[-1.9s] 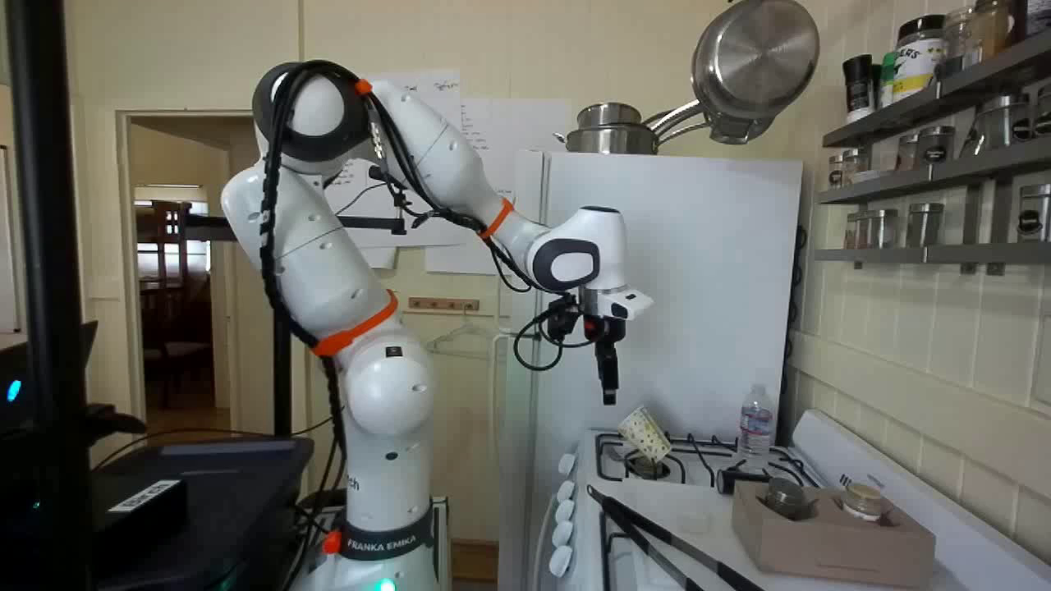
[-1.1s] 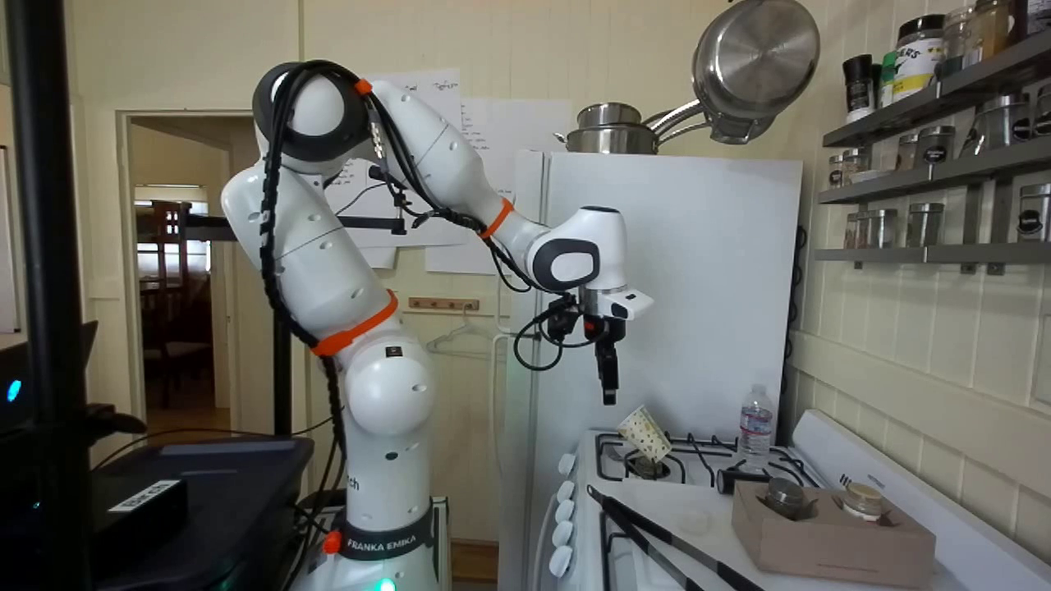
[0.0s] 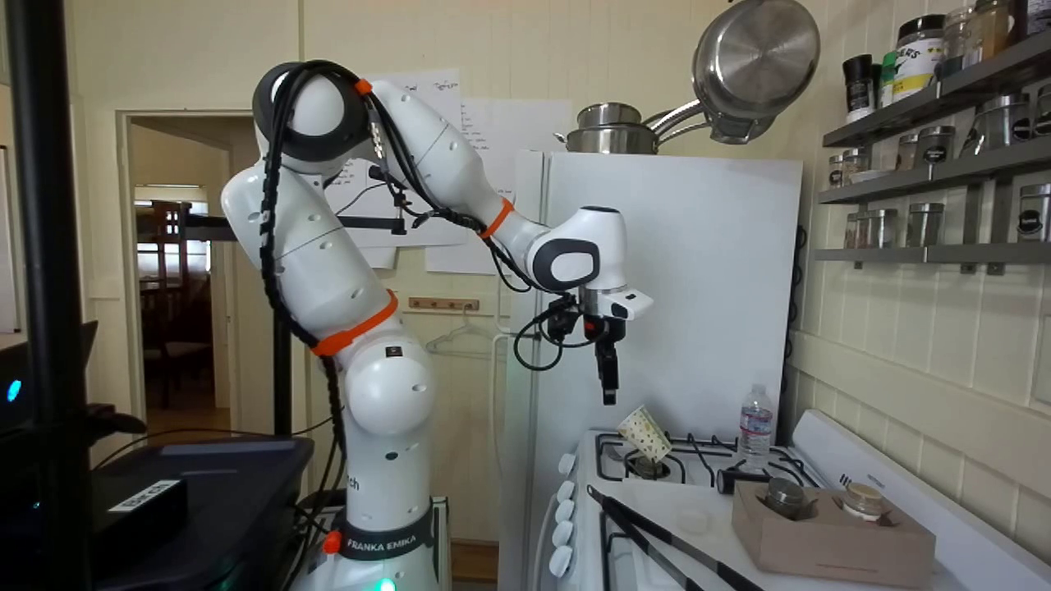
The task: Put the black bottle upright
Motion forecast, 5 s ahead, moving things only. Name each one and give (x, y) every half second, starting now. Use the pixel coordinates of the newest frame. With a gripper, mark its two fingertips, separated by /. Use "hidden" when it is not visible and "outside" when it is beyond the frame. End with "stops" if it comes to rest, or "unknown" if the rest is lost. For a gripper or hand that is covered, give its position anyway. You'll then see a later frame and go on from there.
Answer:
gripper: (610, 404)/(604, 381) (610, 404)/(604, 381) (610, 404)/(604, 381) (610, 404)/(604, 381) (610, 404)/(604, 381) (662, 399)/(660, 373) (718, 423)/(722, 398) (729, 424)/(732, 402) (728, 426)/(724, 402) stops

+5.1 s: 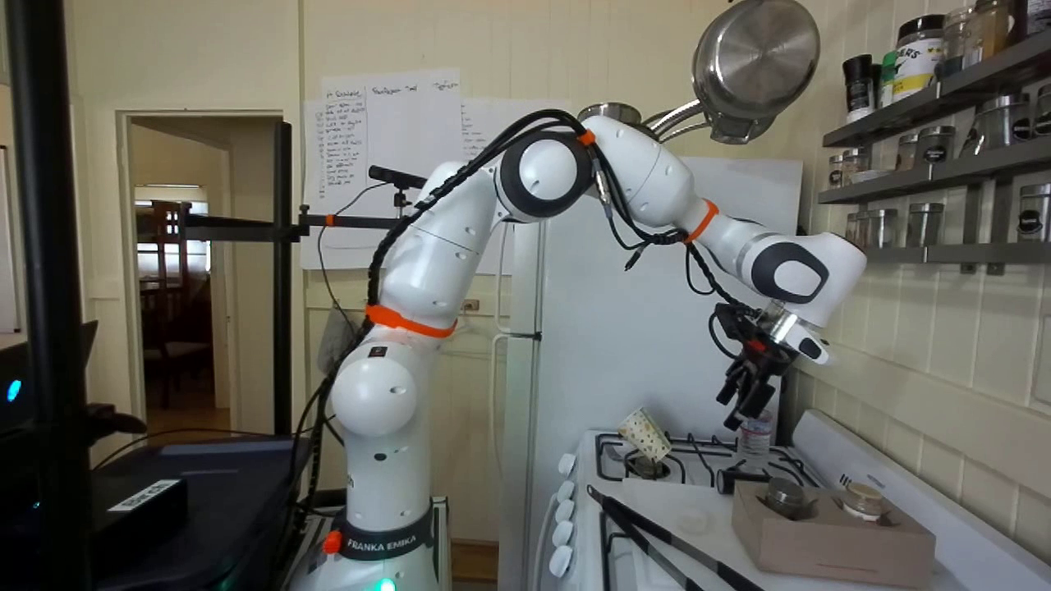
black bottle: (751, 483) (751, 483) (751, 483) (751, 483) (751, 483) (751, 483) (751, 483) (754, 478) (764, 456) (779, 431) (757, 415)
gripper: (730, 430)/(721, 406) (753, 449)/(744, 424) (766, 464)/(756, 442) (762, 475)/(750, 452) (770, 488)/(758, 463) (776, 500)/(763, 473) (772, 500)/(765, 484) (776, 489)/(769, 477) (799, 451)/(790, 439) (799, 428)/(791, 416) (773, 407)/(764, 397)

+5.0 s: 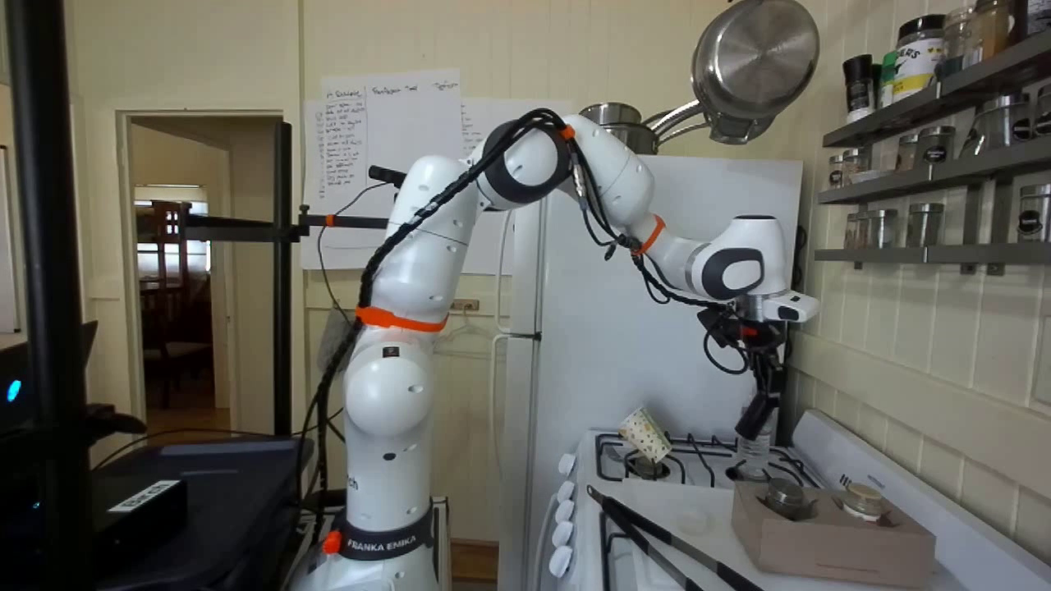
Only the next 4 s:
black bottle: (757, 415) (725, 417) (711, 418) (716, 426) (725, 451) (734, 467) (746, 476) stops
gripper: (773, 407)/(764, 397) (744, 402)/(735, 390) (722, 408)/(713, 395) (730, 411)/(722, 401) (734, 434)/(727, 425) (747, 454)/(740, 445) (756, 459)/(747, 450) (761, 462)/(750, 450) (751, 458)/(734, 436)

